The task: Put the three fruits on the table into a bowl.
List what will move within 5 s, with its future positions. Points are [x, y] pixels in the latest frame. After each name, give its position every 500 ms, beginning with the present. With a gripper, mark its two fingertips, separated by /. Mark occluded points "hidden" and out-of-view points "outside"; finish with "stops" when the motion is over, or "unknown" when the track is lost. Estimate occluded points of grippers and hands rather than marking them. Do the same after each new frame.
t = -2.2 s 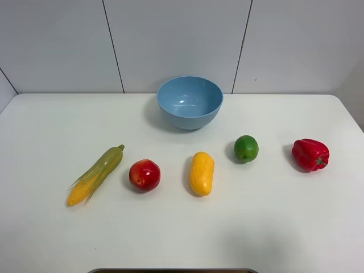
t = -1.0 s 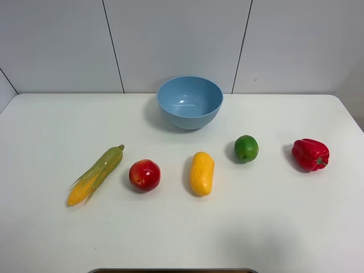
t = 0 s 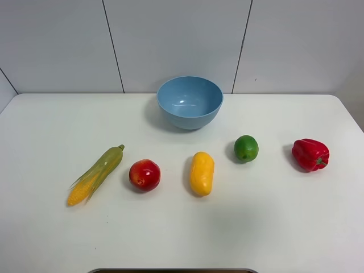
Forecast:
green lime: [246, 148] [246, 148] [246, 148] [246, 148] [246, 148] [246, 148] [246, 148] [247, 148] [247, 149] [249, 145] [260, 108]
right gripper: outside outside outside outside [246, 126]/[284, 132] [239, 135]/[275, 142] [235, 144]/[269, 150] [232, 151]/[265, 156] [232, 153]/[261, 158] [233, 150]/[260, 152] [241, 112]/[272, 114]

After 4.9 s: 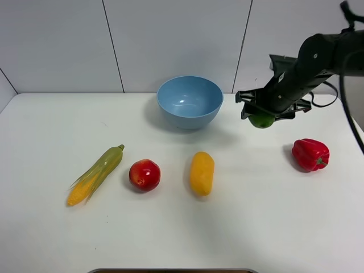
green lime: [262, 114] [250, 76] [227, 84] [203, 93] [197, 96] [195, 97] [196, 107] [189, 111] [184, 111] stops
right gripper: [243, 118]/[273, 121] [228, 78]/[264, 79] [208, 87]/[238, 88] [187, 97]/[212, 97] [182, 99]/[205, 99] [180, 100]/[203, 100] [177, 100]/[209, 98] [176, 80]/[214, 77] [170, 82]/[214, 79] [170, 113]/[218, 113] [179, 146]/[227, 151]

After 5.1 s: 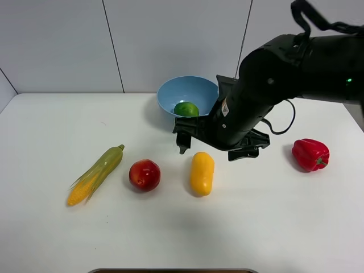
yellow mango: [202, 173] [202, 173] [202, 173] [203, 173] [203, 173] [206, 174] [207, 175] [207, 174] [208, 173] [209, 170] [210, 168]
right gripper: [181, 154]/[230, 160] [184, 165]/[230, 172] [193, 160]/[238, 168] [192, 165]/[235, 173] [191, 171]/[232, 177] [190, 175]/[228, 182] [190, 177]/[228, 184] [190, 178]/[226, 183] [192, 176]/[225, 181] [194, 174]/[224, 178] [197, 172]/[223, 174]

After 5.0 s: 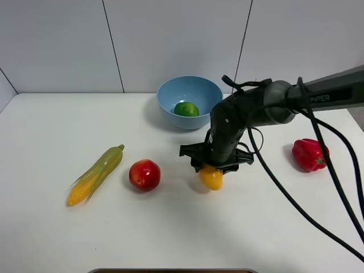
yellow mango: [210, 168] [210, 140] [209, 113] [206, 88] [203, 63] [192, 80] [188, 90] [191, 96] [194, 100] [196, 103] [197, 104]
right gripper: [197, 172]/[223, 174] [195, 143]/[224, 147] [193, 116]/[223, 121] [192, 94]/[219, 97] [191, 72]/[215, 73] [181, 90]/[203, 90] [178, 100]/[200, 100] [176, 101]/[204, 99] [175, 100]/[208, 98] outside outside

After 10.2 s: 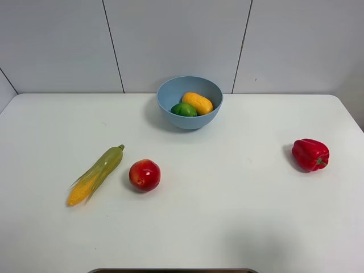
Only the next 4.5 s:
left gripper: outside outside outside outside outside outside outside [9, 117]/[7, 123] [33, 124]/[31, 131] [63, 128]/[60, 134]

